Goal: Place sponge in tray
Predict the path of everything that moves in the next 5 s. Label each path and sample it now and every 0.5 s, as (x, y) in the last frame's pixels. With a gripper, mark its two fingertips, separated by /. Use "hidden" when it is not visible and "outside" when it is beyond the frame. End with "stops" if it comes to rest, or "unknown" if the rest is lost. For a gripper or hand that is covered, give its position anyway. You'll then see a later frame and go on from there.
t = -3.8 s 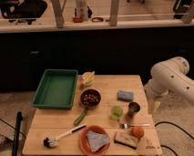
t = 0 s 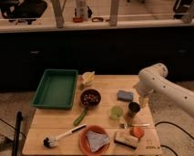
blue sponge: (125, 96) (125, 96) (125, 96) (125, 96) (125, 96) (125, 96) (125, 96) (124, 96) (119, 94) (115, 91) (110, 89)
robot's right gripper: (142, 108)/(135, 89) (142, 107)/(134, 89) (137, 104)/(131, 86) (128, 101)/(123, 84) (125, 101)/(124, 85) (125, 103)/(125, 88) (127, 106)/(126, 92) (128, 102)/(128, 96) (127, 95)/(127, 94) (124, 90)/(124, 89) (119, 84)/(118, 83)

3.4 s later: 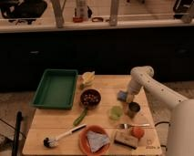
blue sponge: (125, 97) (120, 94) (116, 92) (111, 89) (106, 87) (101, 84) (97, 83) (93, 84) (89, 85) (86, 85) (82, 86)
robot's right gripper: (128, 103)/(128, 95) (128, 96)/(128, 95) (125, 91)/(125, 90) (119, 85)/(119, 84) (113, 84)/(113, 83) (107, 83)/(106, 82) (99, 84)/(98, 83) (94, 84)/(93, 83) (91, 85)/(90, 84) (88, 85)/(87, 85) (85, 86)/(84, 85)

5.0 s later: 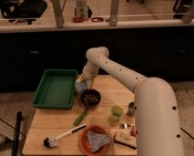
blue sponge: (82, 86) (79, 87) (76, 88) (73, 85) (69, 85) (65, 84) (61, 84) (58, 85) (56, 86) (54, 88) (53, 90)
white paper cup: (87, 80) (85, 80) (85, 82) (91, 84) (92, 84) (92, 84) (92, 84) hidden hidden hidden hidden
robot's right gripper: (85, 86)/(84, 85) (82, 87)/(81, 86) (79, 88)/(78, 87) (77, 84)/(76, 83) (71, 83)/(70, 82) (67, 82)/(66, 82) (63, 82)/(62, 81) (60, 83)/(59, 82) (57, 84)/(56, 84) (60, 88)/(50, 86) (64, 91)/(46, 87)

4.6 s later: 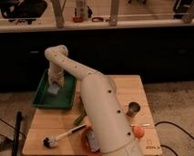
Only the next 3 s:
blue sponge: (54, 89) (53, 90) (55, 92) (57, 93) stops
robot's right gripper: (61, 89)/(48, 86) (64, 91)/(46, 87) (65, 92)/(47, 87) (67, 91)/(49, 87) (67, 90)/(49, 86) (68, 90)/(50, 85) (70, 90)/(52, 85)

